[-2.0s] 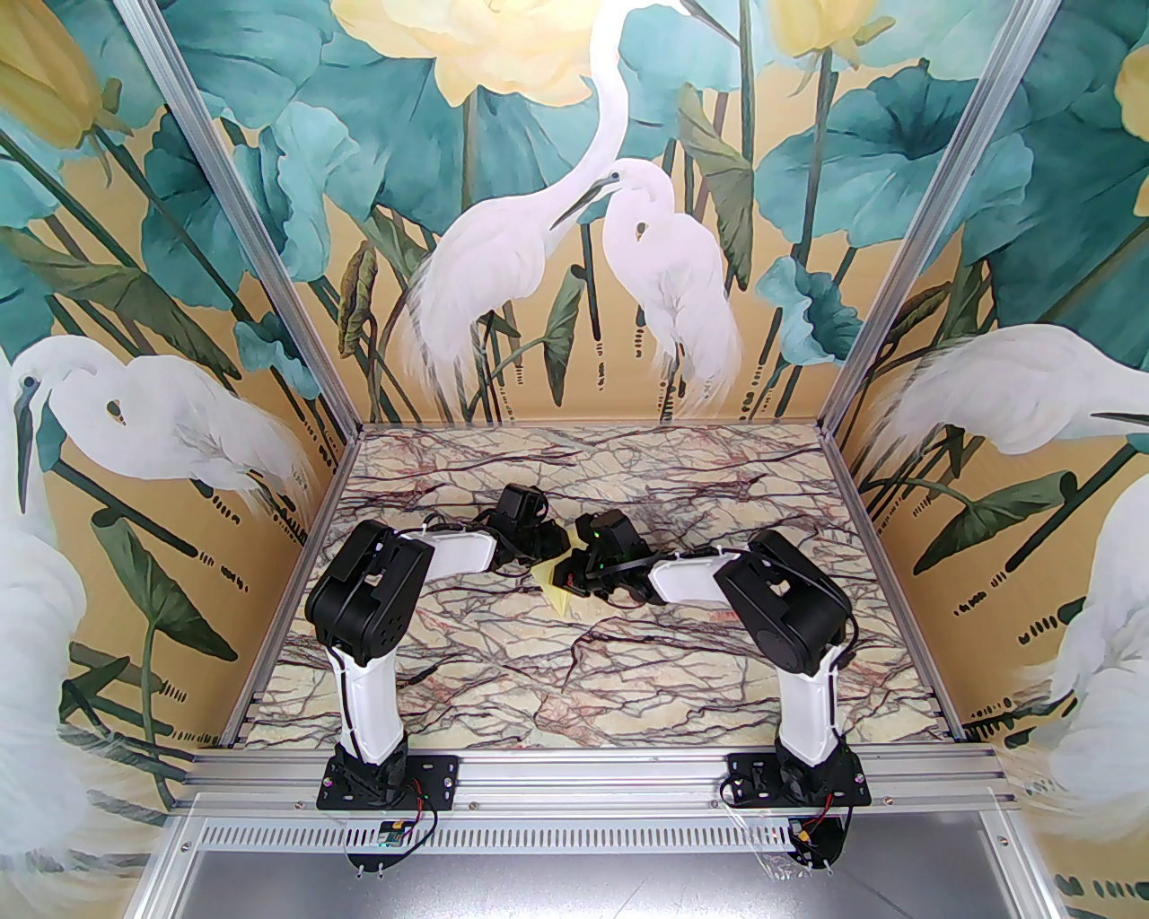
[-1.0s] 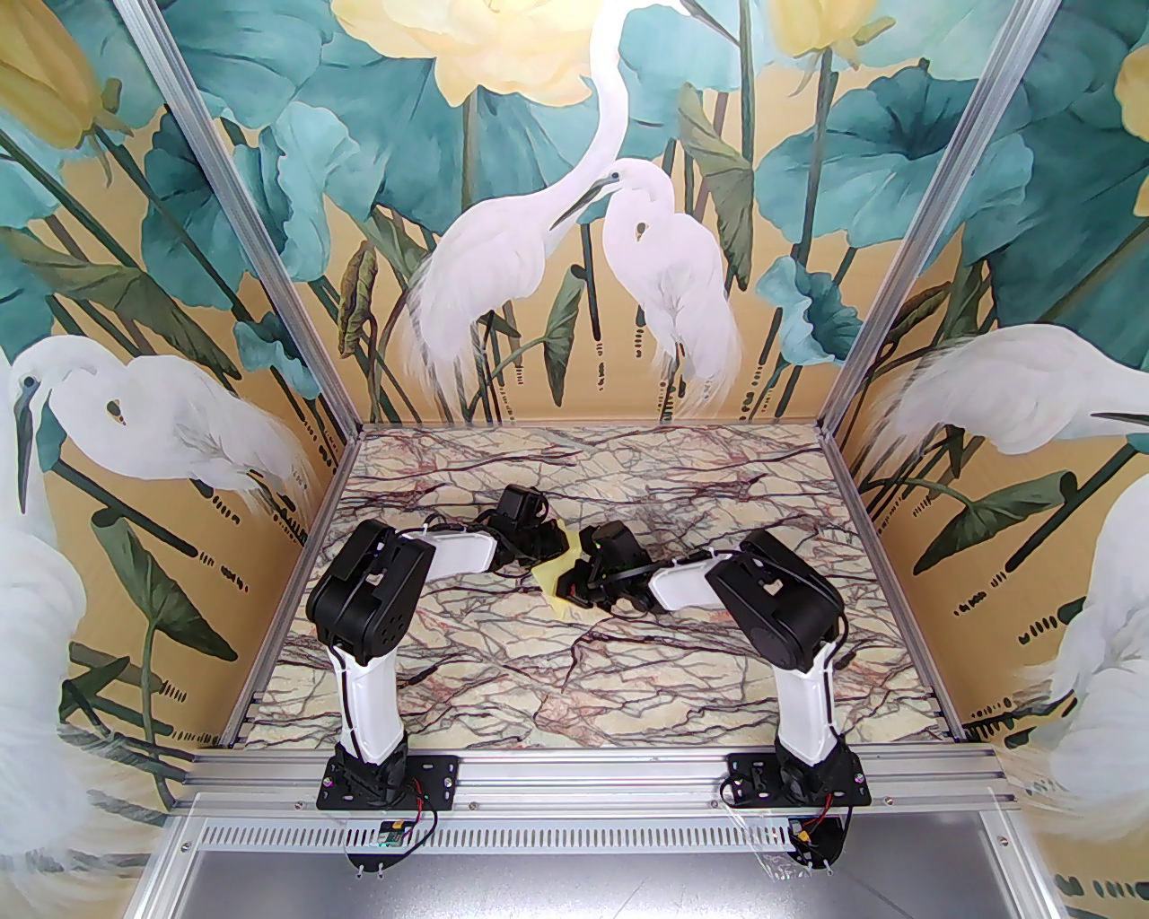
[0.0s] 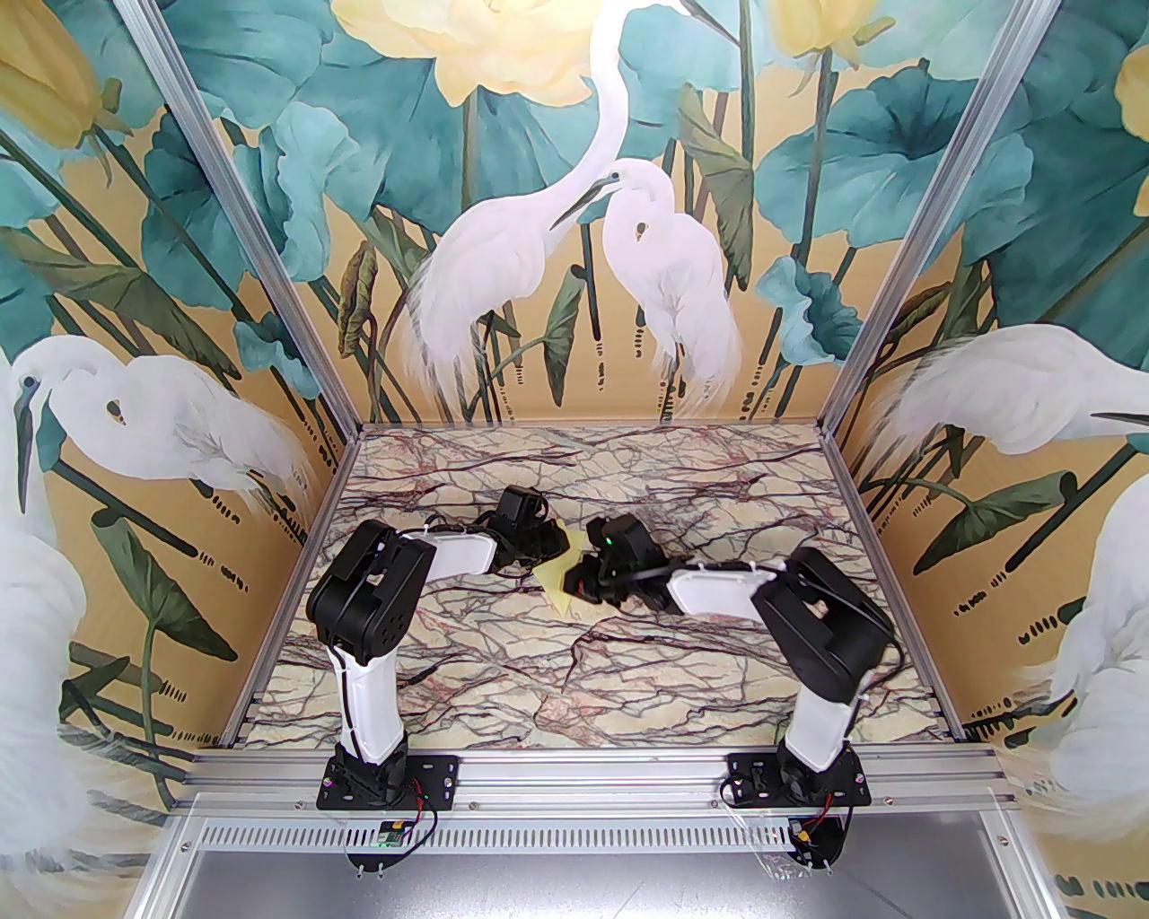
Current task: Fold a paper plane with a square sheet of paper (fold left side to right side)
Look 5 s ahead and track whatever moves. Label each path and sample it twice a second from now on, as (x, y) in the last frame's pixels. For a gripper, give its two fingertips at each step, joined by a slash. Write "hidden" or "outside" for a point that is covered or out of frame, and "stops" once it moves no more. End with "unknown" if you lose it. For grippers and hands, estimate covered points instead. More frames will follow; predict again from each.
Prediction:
left gripper: (562, 547)/(560, 551) (562, 547)/(560, 550) (559, 540)/(558, 543) (554, 520)/(552, 526) (541, 508)/(541, 515) (532, 510)/(532, 517) (535, 565)/(535, 573) (545, 570)/(544, 577) (554, 575)/(553, 581) (564, 580)/(562, 585) (564, 573)/(562, 579)
right gripper: (569, 583)/(571, 589) (564, 583)/(566, 589) (564, 583)/(566, 589) (564, 583)/(566, 588) (567, 579)/(569, 584) (570, 575)/(572, 580) (576, 569)/(578, 574) (579, 568)/(581, 574) (582, 568)/(584, 573) (585, 567)/(587, 573) (587, 550)/(588, 556)

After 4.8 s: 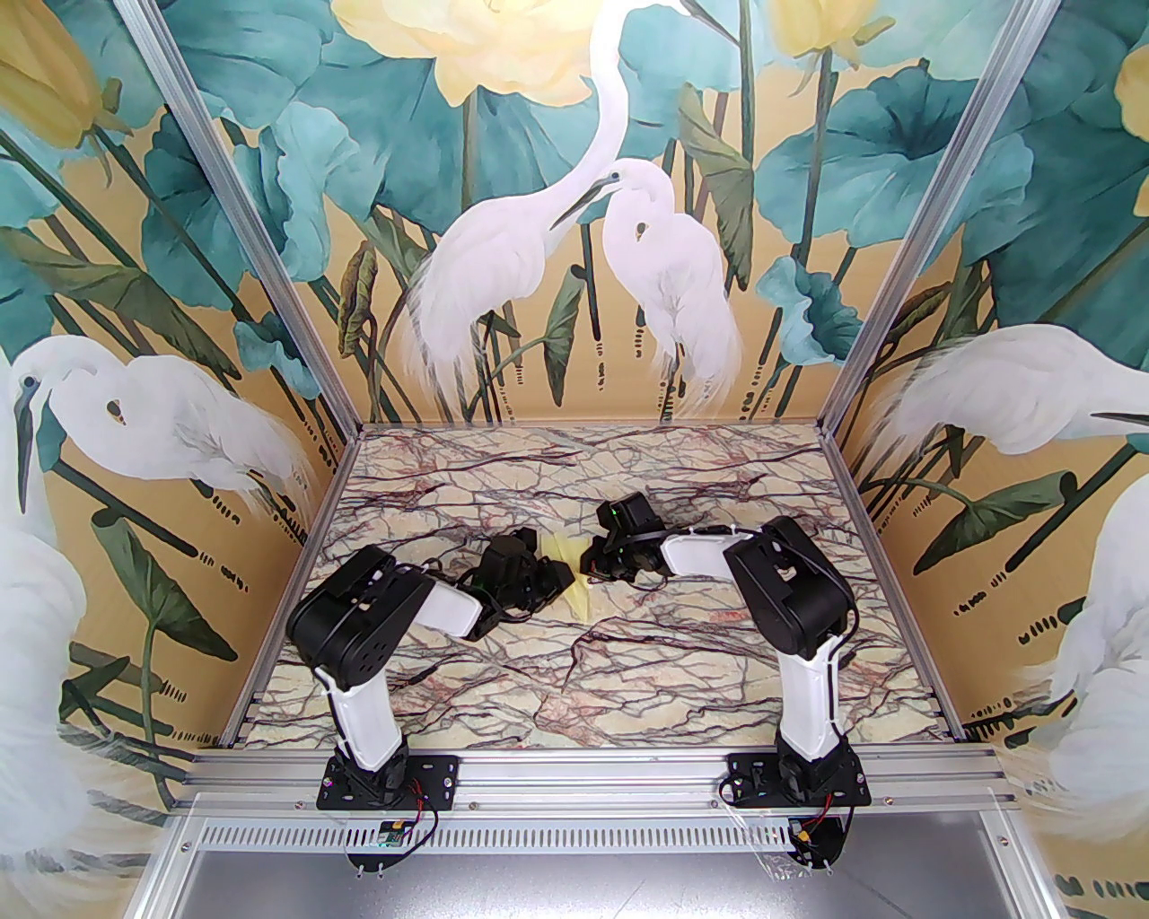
left gripper: (567, 576)/(566, 582) (558, 569)/(557, 574) (562, 573)/(558, 576) (572, 599)/(569, 600) (571, 598)/(567, 600) (559, 594)/(556, 598) (550, 597)/(546, 601) stops
right gripper: (585, 565)/(587, 571) (591, 528)/(591, 535) (650, 535)/(650, 542) (663, 535)/(663, 542) (657, 544)/(657, 552) (626, 556)/(626, 564) (598, 566)/(598, 575) (584, 575)/(587, 585) stops

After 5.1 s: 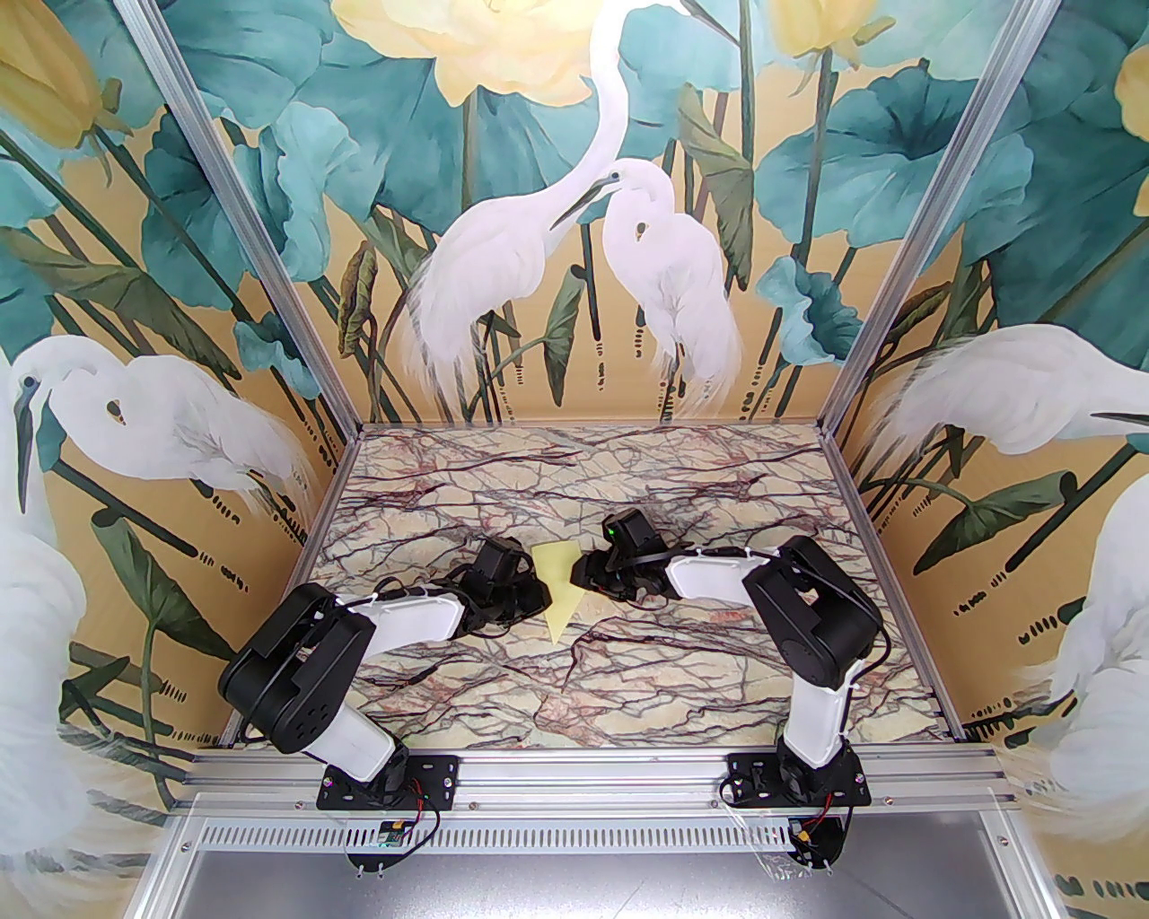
left gripper: (544, 598)/(542, 601) (549, 595)/(547, 599) (553, 594)/(551, 598) (556, 593)/(554, 596) (554, 610)/(552, 615) (564, 627)/(562, 631) (564, 629)/(562, 633) (555, 619)/(553, 624) (553, 599)/(551, 603) stops

